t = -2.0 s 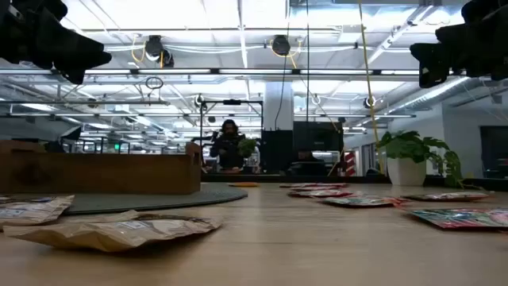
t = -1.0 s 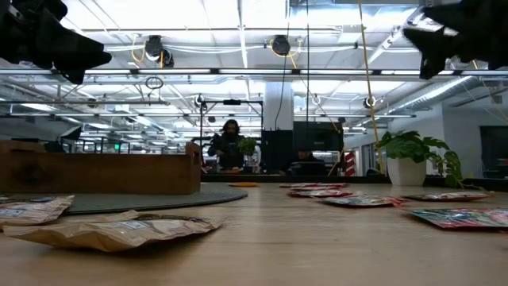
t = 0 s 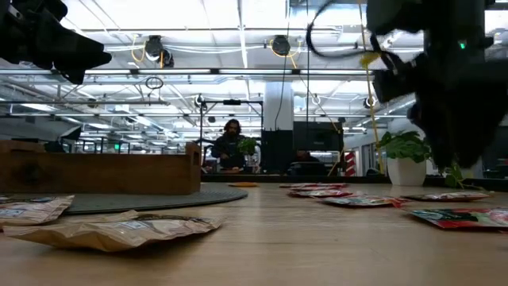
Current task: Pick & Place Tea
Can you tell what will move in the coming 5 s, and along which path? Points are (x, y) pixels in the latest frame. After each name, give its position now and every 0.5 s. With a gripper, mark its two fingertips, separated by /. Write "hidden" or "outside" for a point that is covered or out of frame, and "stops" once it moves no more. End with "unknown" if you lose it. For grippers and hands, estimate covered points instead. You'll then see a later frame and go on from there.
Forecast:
brown tea packet: (447, 196) (447, 196) (435, 194) (421, 191) (410, 192) (376, 189) (376, 189) (376, 189) (404, 190) (411, 191) (411, 191)
robot's right gripper: (467, 174)/(446, 173) (471, 206)/(449, 202) (454, 224)/(441, 214) (463, 234)/(462, 234) (379, 168)/(379, 168) (354, 136)/(354, 135) (377, 162)/(396, 163) (356, 188)/(382, 191) (404, 196)/(427, 189) (461, 176)/(474, 160) (366, 182)/(389, 177)

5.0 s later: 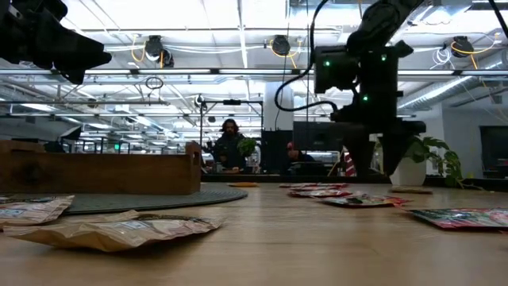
brown tea packet: (411, 191) (414, 191) (436, 190) (439, 190) (438, 190) (436, 189) (435, 188) (396, 157) (332, 127) (294, 107) (275, 90)
robot's left gripper: (112, 55)/(105, 47) (112, 55)/(105, 47) (112, 55)/(105, 47) (112, 55)/(105, 47) (112, 55)/(105, 47) (112, 55)/(105, 47) (112, 55)/(105, 47) (112, 55)/(105, 46) (112, 55)/(105, 47) (114, 39)/(106, 28) (120, 38)/(118, 28)
robot's right gripper: (366, 182)/(389, 177) (396, 199)/(419, 192) (440, 195)/(459, 182) (442, 203)/(455, 190) (465, 214)/(476, 204) (463, 213)/(467, 211) (447, 207)/(447, 207) (384, 156)/(384, 156) (324, 122)/(324, 122) (284, 103)/(284, 103) (271, 92)/(271, 92)

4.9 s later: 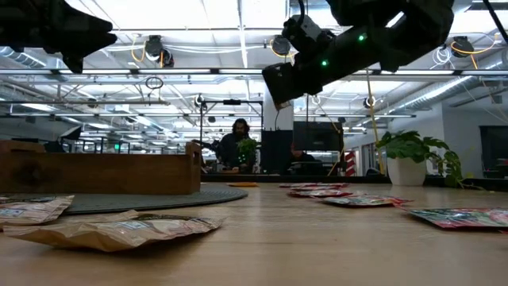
brown tea packet: (279, 89) (263, 94) (251, 99) (248, 101) (247, 101) (246, 100) (246, 100) (246, 100) (245, 100) (242, 100) (204, 100)
robot's left gripper: (118, 35)/(114, 25) (159, 58)/(162, 50) (218, 68)/(228, 52) (229, 85)/(242, 68) (227, 85)/(241, 71) (234, 99)/(247, 86) (231, 95)/(244, 83) (232, 90)/(242, 80) (236, 89)/(243, 82) (239, 86)/(239, 86) (224, 90)/(224, 89)
robot's right gripper: (272, 92)/(272, 92) (257, 92)/(257, 92) (241, 103)/(241, 103) (240, 103)/(240, 103) (237, 101)/(237, 101) (236, 98)/(236, 98) (236, 98)/(236, 98) (236, 98)/(236, 98) (236, 98)/(236, 98) (236, 98)/(236, 98) (234, 107)/(244, 100)

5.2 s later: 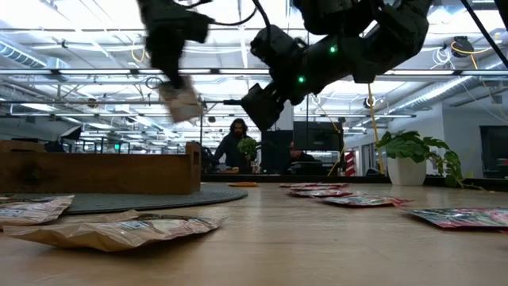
brown tea packet: (180, 99) (102, 83) (52, 118) (62, 132) (66, 139) (66, 149) (68, 154) stops
robot's left gripper: (180, 90)/(180, 90) (103, 74)/(103, 74) (54, 107)/(54, 107) (65, 123)/(65, 123) (72, 125)/(72, 125) (67, 142)/(65, 142) (81, 139)/(69, 140) (88, 89)/(81, 71) outside/(13, 98) outside outside
robot's right gripper: (247, 107)/(263, 94) (278, 82)/(285, 86) (334, 50)/(335, 61) (334, 50)/(336, 61) (334, 50)/(336, 61) (334, 50)/(336, 61) (334, 51)/(336, 61) (334, 53)/(335, 63) (334, 51)/(336, 61) (334, 51)/(336, 61) (333, 56)/(335, 65)

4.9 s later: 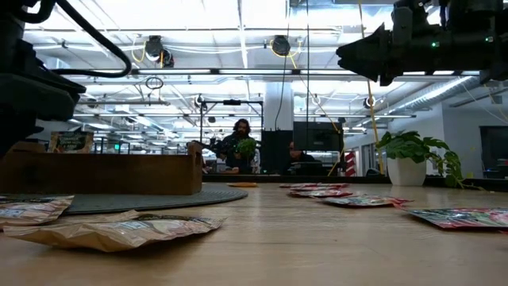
brown tea packet: hidden hidden hidden (22, 126) (51, 106) (51, 129) (57, 142) (58, 149) (58, 152) stops
robot's left gripper: outside outside outside (14, 113)/(15, 114) (72, 105)/(72, 106) (57, 128)/(58, 128) (57, 132)/(63, 134) (51, 129)/(70, 137) (28, 118)/(43, 127) outside outside

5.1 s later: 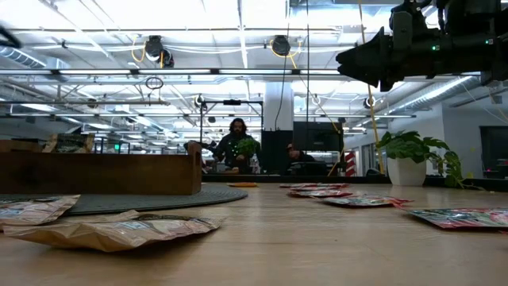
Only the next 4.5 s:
robot's left gripper: outside outside outside outside outside outside outside (20, 90)/(21, 90) (57, 129)/(57, 129) (61, 136)/(67, 136)

